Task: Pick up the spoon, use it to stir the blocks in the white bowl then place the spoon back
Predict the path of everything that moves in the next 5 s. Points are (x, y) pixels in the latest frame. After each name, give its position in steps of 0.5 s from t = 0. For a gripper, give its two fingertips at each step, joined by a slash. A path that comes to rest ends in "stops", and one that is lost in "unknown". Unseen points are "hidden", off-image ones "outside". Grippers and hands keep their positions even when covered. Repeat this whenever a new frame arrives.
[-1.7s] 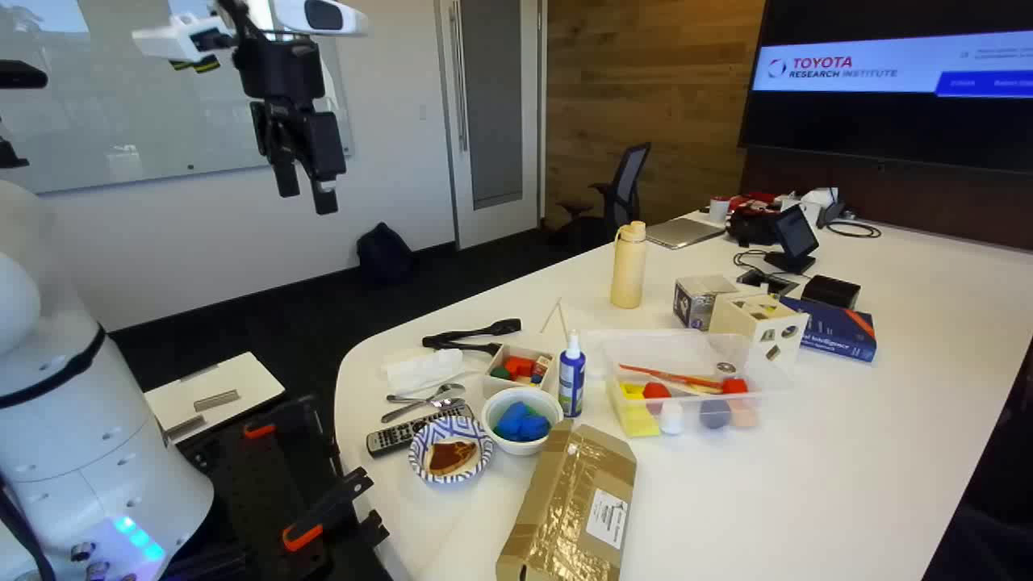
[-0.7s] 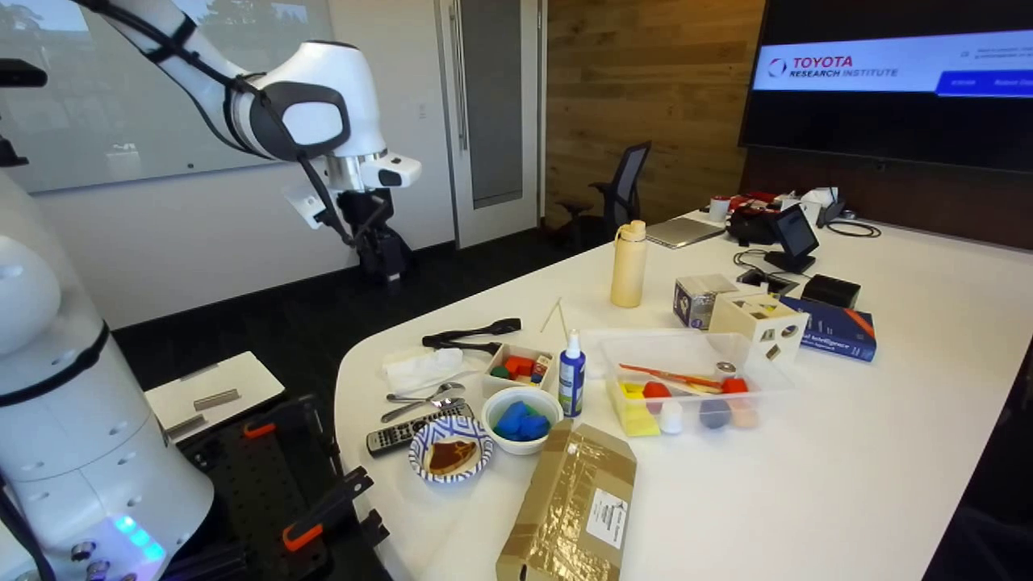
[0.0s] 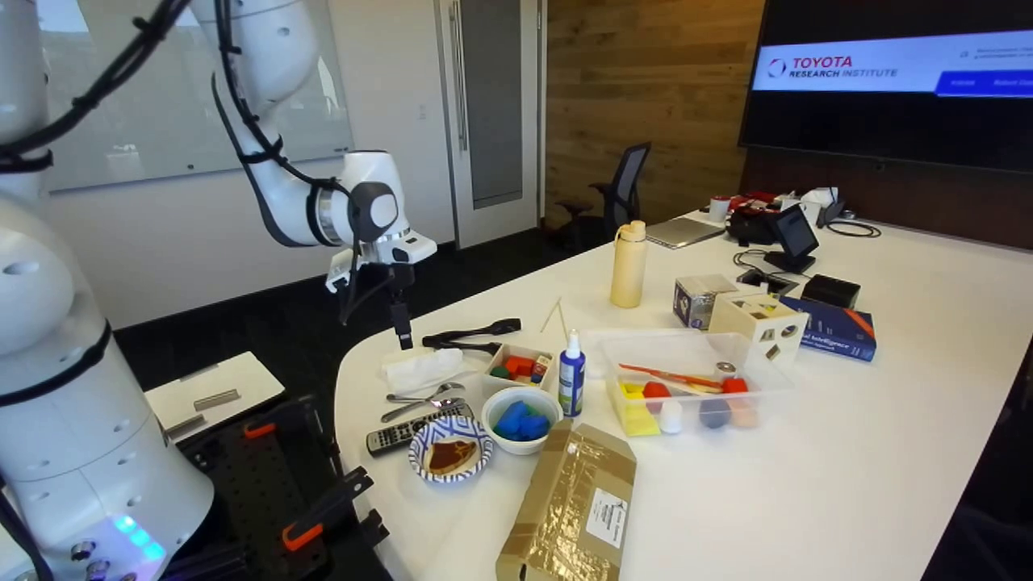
metal spoon: (429, 400) (429, 400) (429, 400) (429, 400) (430, 398) (430, 396) (431, 394) (436, 386) (456, 350) (470, 330) (477, 337)
white paper napkin: (424, 371) (424, 371) (424, 371) (424, 371) (423, 373) (421, 376) (420, 378) (422, 375) (441, 356) (453, 345) (454, 349)
gripper: (408, 347)/(404, 326) (401, 374)/(403, 354) (397, 375)/(405, 355) (397, 393)/(410, 373) (410, 403)/(424, 382) (417, 398)/(424, 386) (418, 396)/(419, 394) (420, 394)/(421, 392) (444, 354)/(445, 353) (461, 331)/(461, 329) (459, 342)/(460, 340)

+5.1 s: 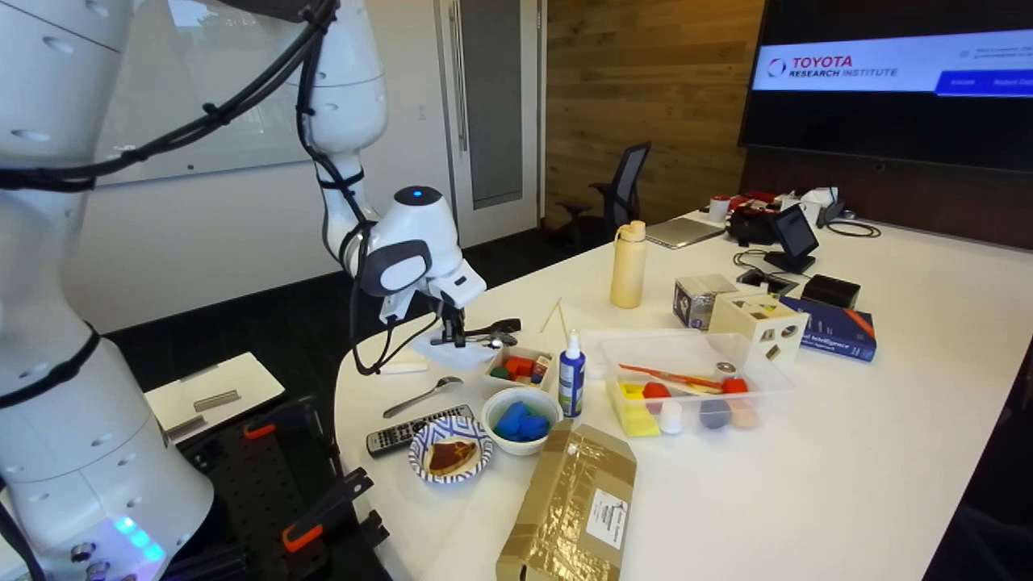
metal spoon: (478, 339) (488, 363) (485, 377) (481, 389) (476, 402) (479, 399) (484, 387) (487, 381) (486, 393) stops
white paper napkin: (454, 350) (457, 368) (451, 378) (445, 388) (439, 397) (443, 397) (453, 389) (457, 386) (455, 393) stops
gripper: (462, 345)/(463, 343) (473, 367)/(473, 364) (478, 392)/(478, 389) (475, 403)/(475, 401) (462, 404)/(463, 401) (465, 405)/(466, 402) (466, 390)/(466, 388) (472, 379)/(472, 377) (472, 399)/(472, 396) (473, 410)/(474, 408) (474, 412)/(475, 410)

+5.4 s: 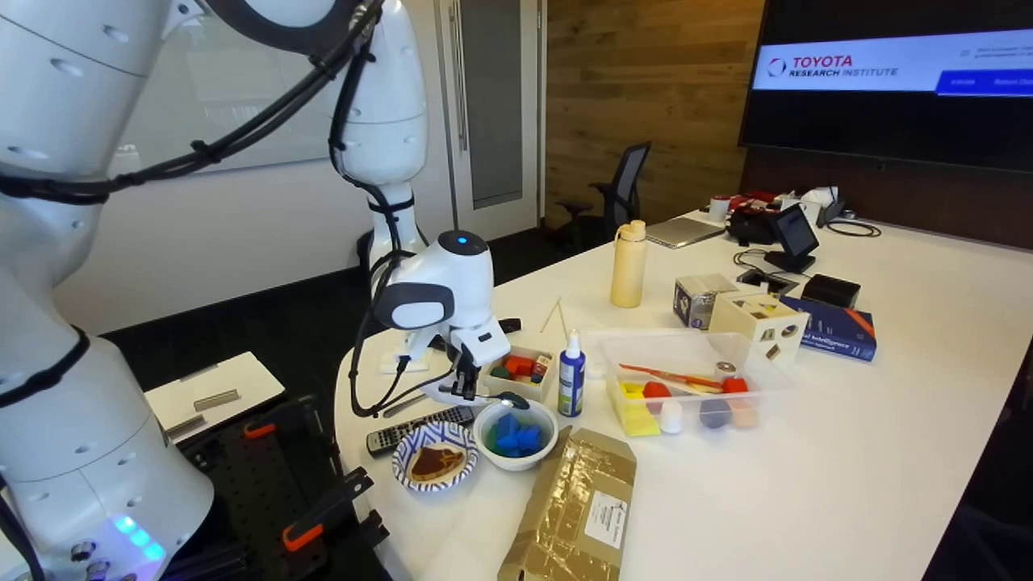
metal spoon: (487, 397) (492, 373) (494, 376) (487, 392) (479, 407) (471, 409) (461, 382) (451, 355) (441, 343) (429, 355) (416, 366)
white paper napkin: (460, 394) (463, 384) (465, 384) (458, 395) (452, 406) (445, 407) (437, 388) (429, 370) (418, 363) (403, 373) (387, 384)
gripper: (471, 399)/(471, 397) (476, 375)/(477, 372) (481, 378)/(482, 375) (489, 400)/(490, 397) (471, 407)/(472, 405) (459, 421)/(460, 418) (468, 400)/(469, 397) (462, 347)/(463, 345) (406, 357)/(406, 355) (392, 358)/(391, 357) (403, 372)/(402, 371)

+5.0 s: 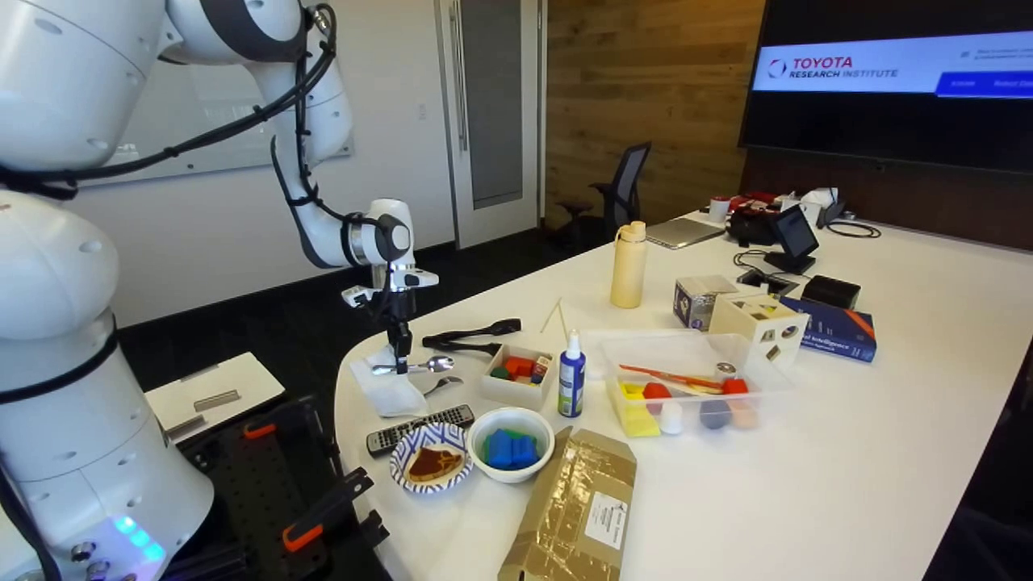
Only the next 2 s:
white paper napkin: (387, 384) (398, 389) (402, 392) stops
gripper: (403, 372)/(402, 371) (413, 380)/(412, 380) (419, 384)/(416, 382) (425, 372)/(416, 365) (435, 309)/(422, 301)

